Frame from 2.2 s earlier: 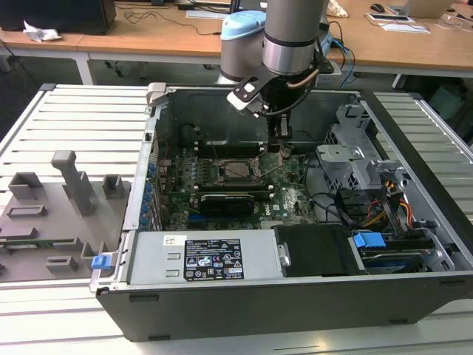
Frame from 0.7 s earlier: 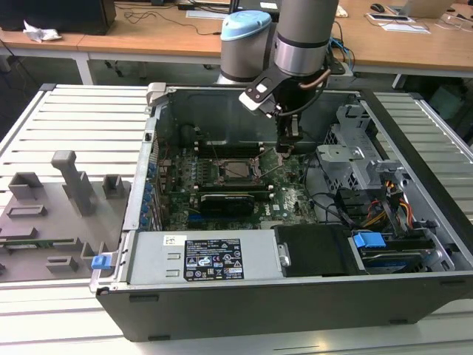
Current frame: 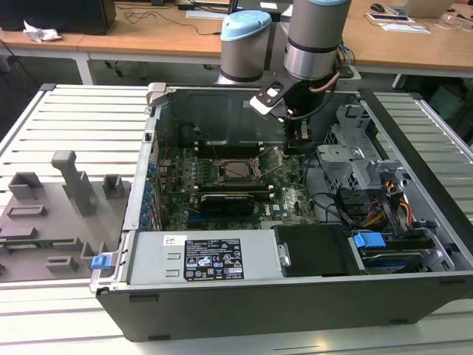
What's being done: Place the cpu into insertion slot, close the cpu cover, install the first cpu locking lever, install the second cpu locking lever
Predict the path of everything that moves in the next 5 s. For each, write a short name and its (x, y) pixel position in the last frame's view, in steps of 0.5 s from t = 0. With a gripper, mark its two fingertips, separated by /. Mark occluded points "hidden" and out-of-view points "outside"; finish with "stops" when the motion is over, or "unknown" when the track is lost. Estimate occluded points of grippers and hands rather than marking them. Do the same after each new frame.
metal CPU socket cover: (269, 162) (269, 162) (268, 162) (267, 161) (266, 161) (264, 160) (262, 159) (259, 158) (256, 158) (253, 160) (249, 163)
gripper: (289, 154)/(289, 154) (290, 155)/(290, 155) (290, 158)/(290, 157) (287, 158)/(287, 157) (286, 157)/(286, 156) (281, 156)/(281, 156) (278, 157)/(278, 156) (274, 157)/(274, 156) (271, 157)/(271, 156) (266, 157)/(266, 156) (261, 157)/(261, 157)

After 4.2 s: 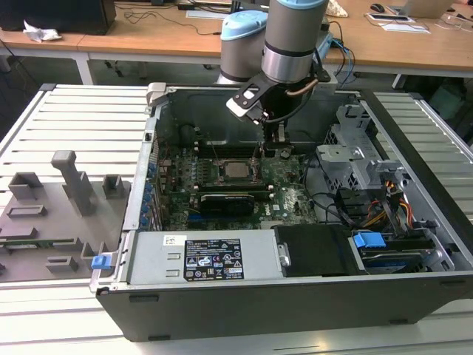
metal CPU socket cover: (255, 158) (251, 161) (248, 164) (244, 167) (240, 170) stops
gripper: (269, 157)/(268, 156) (265, 157)/(265, 156) (260, 157)/(260, 157) (256, 158)/(256, 158) (250, 158)/(250, 158) (242, 159)/(242, 159) (240, 160)/(240, 160) (239, 160)/(239, 160) (239, 160)/(238, 160) (239, 155)/(239, 155) (240, 149)/(240, 148)

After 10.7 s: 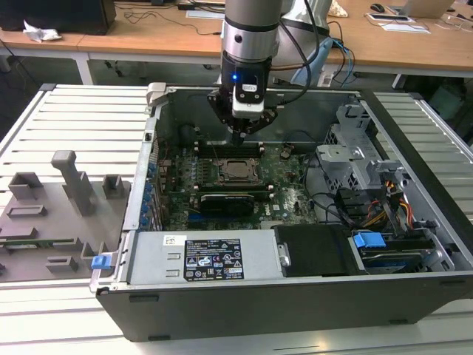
gripper: (237, 146)/(237, 145) (238, 146)/(238, 146) (240, 145)/(239, 145) (239, 145)/(239, 145) (239, 145)/(239, 145) (239, 145)/(238, 145) (238, 145)/(238, 145) (238, 145)/(238, 145) (236, 145)/(235, 145) (224, 146)/(224, 146) (215, 146)/(215, 146)

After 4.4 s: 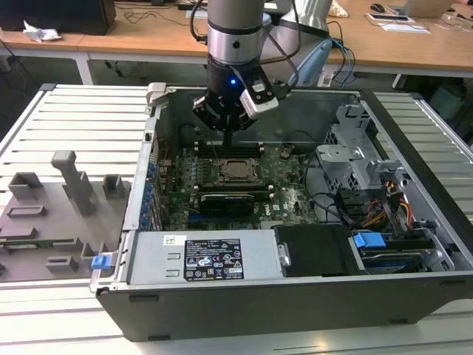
gripper: (226, 146)/(226, 146) (217, 146)/(217, 146) (209, 147)/(209, 147) (205, 148)/(205, 148) (204, 147)/(203, 147) (203, 145)/(203, 145) (203, 144)/(203, 144) (206, 142)/(206, 142) (210, 143)/(210, 143) (213, 143)/(213, 143) (216, 144)/(215, 144)

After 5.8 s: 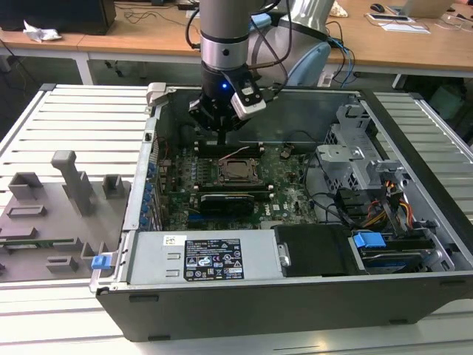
gripper: (220, 145)/(220, 145) (229, 146)/(228, 146) (232, 147)/(231, 147) (233, 147)/(233, 147) (236, 148)/(236, 148) (238, 148)/(237, 148) (239, 149)/(239, 149) (241, 151)/(241, 151) (243, 152)/(242, 152) stops

